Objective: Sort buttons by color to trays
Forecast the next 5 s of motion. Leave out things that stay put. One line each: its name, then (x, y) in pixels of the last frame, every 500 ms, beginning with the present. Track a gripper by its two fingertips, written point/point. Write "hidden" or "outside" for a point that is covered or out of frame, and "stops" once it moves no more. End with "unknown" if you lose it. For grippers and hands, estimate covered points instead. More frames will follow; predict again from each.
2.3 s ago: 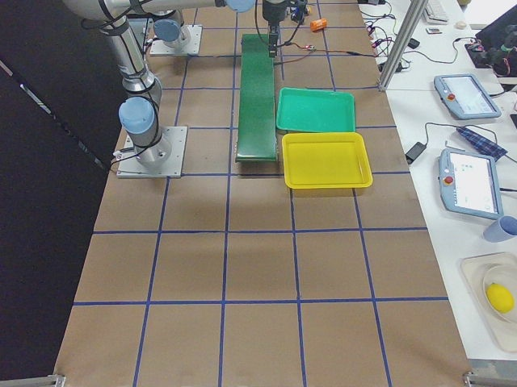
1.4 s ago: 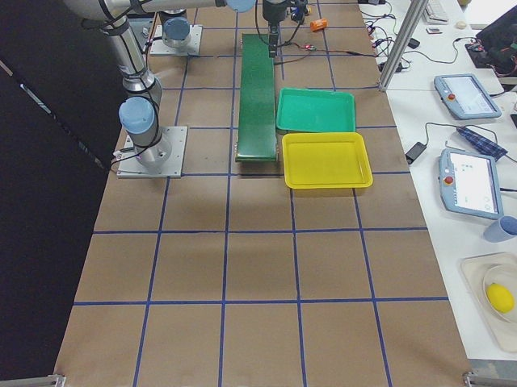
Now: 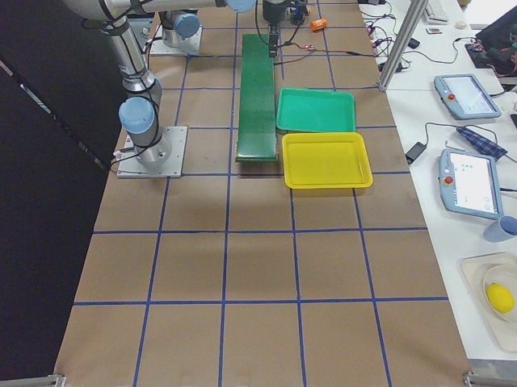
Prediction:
plain orange cylinder: hidden hidden hidden hidden hidden (264, 34) (260, 38) (257, 42) (256, 45) (256, 47) (256, 49)
robot's left gripper: (272, 11)/(272, 17) (271, 16)/(271, 22) (273, 13)/(273, 18) (268, 16)/(268, 22) (261, 31)/(259, 38) (268, 23)/(268, 30) (274, 10)/(275, 16) (303, 4)/(304, 10) (323, 13)/(318, 20) (324, 21)/(317, 27) (320, 28)/(312, 32)

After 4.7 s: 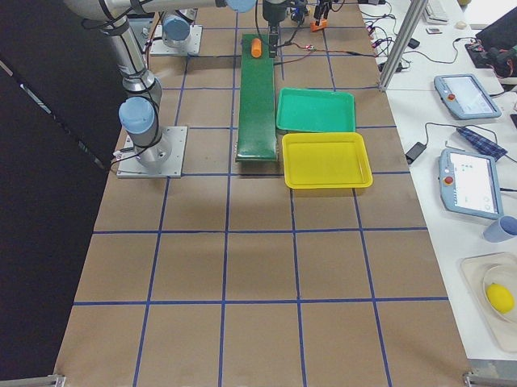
plain orange cylinder: (256, 48) (256, 51) (256, 53) (256, 55) (256, 57) (256, 59) (256, 62) (256, 64) (256, 66) (256, 68) (256, 71)
orange cylinder with white print: (318, 25) (314, 24) (311, 23) (309, 22) (309, 21) (309, 19) (303, 18) (285, 24) (267, 31) (261, 36) (261, 40)
robot's left gripper: (324, 23)/(316, 28) (319, 30)/(310, 34) (318, 27)/(310, 32) (312, 21)/(312, 27) (310, 23)/(312, 29) (309, 24)/(311, 27) (300, 21)/(305, 24) (277, 27)/(284, 31) (262, 33)/(269, 37) (254, 37)/(261, 41) (258, 26)/(271, 34)

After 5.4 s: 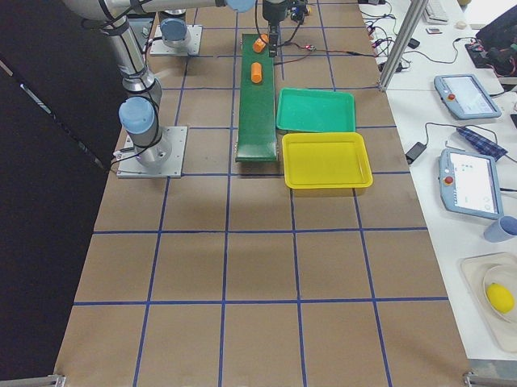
plain orange cylinder: (256, 73) (256, 75) (256, 77) (256, 80) (256, 82) (256, 84) (256, 87) (256, 90) (256, 92) (256, 94) (256, 97)
orange cylinder with white print: (261, 44) (261, 46) (261, 48) (261, 50) (261, 52) (261, 54) (260, 55) (260, 57) (259, 60) (259, 62) (258, 64)
green push button: hidden hidden hidden hidden hidden hidden hidden (262, 35) (260, 39) (258, 43) (257, 46)
robot's left gripper: (272, 10)/(283, 19) outside/(293, 7) (286, 3)/(287, 10) (283, 13)/(285, 20) (282, 14)/(284, 20) (281, 13)/(284, 17) (272, 21)/(277, 26) (255, 32)/(262, 38) (266, 16)/(275, 25) (286, 2)/(290, 10) (294, 9)/(294, 17)

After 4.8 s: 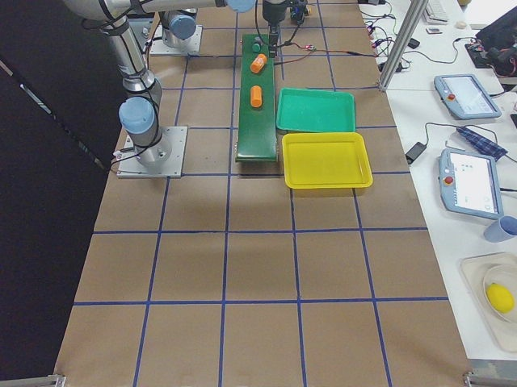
plain orange cylinder: (256, 96) (256, 99) (256, 103) (256, 106) (256, 108) (256, 111) (256, 114) (256, 117) (256, 120) (256, 123) (255, 126)
orange cylinder with white print: (258, 64) (258, 66) (258, 68) (258, 71) (258, 73) (258, 76) (258, 78) (258, 81) (257, 84) (257, 86) (257, 89)
green push button: (257, 45) (257, 47) (257, 49) (257, 52) (257, 54) (257, 56) (257, 58) (257, 60) (257, 63) (257, 65) (257, 68)
green push button: (296, 15) (296, 15) (296, 15) (296, 15) (297, 17) (297, 18) (297, 18) (296, 16) (288, 22) (272, 33) (257, 44)
robot's left gripper: (292, 7)/(293, 14) (293, 14)/(293, 22) (296, 16)/(294, 23) (297, 18)/(295, 24) (297, 19)/(296, 25) (301, 17)/(299, 24) (299, 22)/(297, 28) (299, 24)/(298, 28) (296, 22)/(296, 25) (275, 30)/(275, 33) (259, 41)/(260, 45)

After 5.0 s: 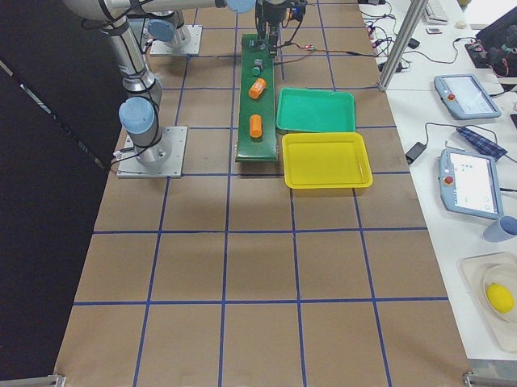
plain orange cylinder: (255, 126) (255, 129) (255, 132) (255, 135) (255, 138) (255, 141) (255, 144) (255, 147) (255, 153) (255, 161) (255, 170)
orange cylinder with white print: (257, 89) (257, 91) (257, 93) (257, 96) (257, 98) (257, 101) (257, 104) (257, 106) (257, 109) (257, 112) (257, 115)
green push button: (257, 68) (257, 70) (257, 72) (257, 74) (257, 76) (257, 79) (257, 81) (256, 84) (256, 87) (256, 90) (256, 93)
robot's left gripper: (259, 41)/(260, 45) (274, 16)/(277, 25) outside/(295, 6) (295, 4)/(298, 11) (291, 11)/(294, 19) (289, 15)/(293, 22) (291, 13)/(294, 18) (290, 12)/(295, 19) (289, 13)/(295, 20) (288, 18)/(292, 23) (291, 17)/(293, 20)
robot's right gripper: (273, 42)/(272, 58) (273, 42)/(272, 58) (273, 42)/(272, 58) (273, 42)/(272, 58) (268, 50)/(266, 66) (258, 75)/(256, 88) (257, 81)/(254, 93) (254, 76)/(257, 89) (247, 77)/(259, 88) (246, 88)/(261, 95) (245, 100)/(262, 103)

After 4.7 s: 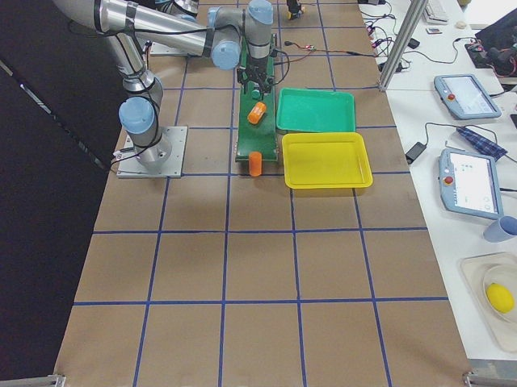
plain orange cylinder: (255, 164) (255, 173) (255, 183) (255, 193) stops
orange cylinder with white print: (257, 113) (257, 116) (257, 118) (257, 121) (257, 124) (256, 127) (256, 129) (255, 132) (254, 135) (254, 138) (254, 141)
green push button: (256, 91) (256, 93) (256, 96) (256, 98) (256, 101) (255, 103) (256, 106) (256, 108) (260, 110) (273, 110) (287, 110)
yellow push button: (298, 10) (298, 10) (298, 10) (298, 10) (298, 10) (298, 10) (298, 10) (298, 10) (295, 12) (286, 19) (277, 26)
robot's left gripper: (289, 19)/(292, 22) (291, 16)/(293, 18) (275, 24)/(276, 27) (259, 36)/(259, 39) (261, 39)/(261, 44) (276, 12)/(278, 20) outside/(296, 6) (296, 5)/(296, 12) (293, 13)/(293, 18) (293, 13)/(293, 16) (279, 21)/(278, 24)
robot's right gripper: (246, 94)/(262, 100) (243, 100)/(262, 102) (241, 100)/(263, 102) (243, 103)/(264, 104) (245, 107)/(265, 108) (246, 109)/(266, 109) (248, 111)/(266, 112) (250, 113)/(265, 114) (253, 114)/(262, 115) (257, 112)/(266, 112) (275, 114)/(285, 114)

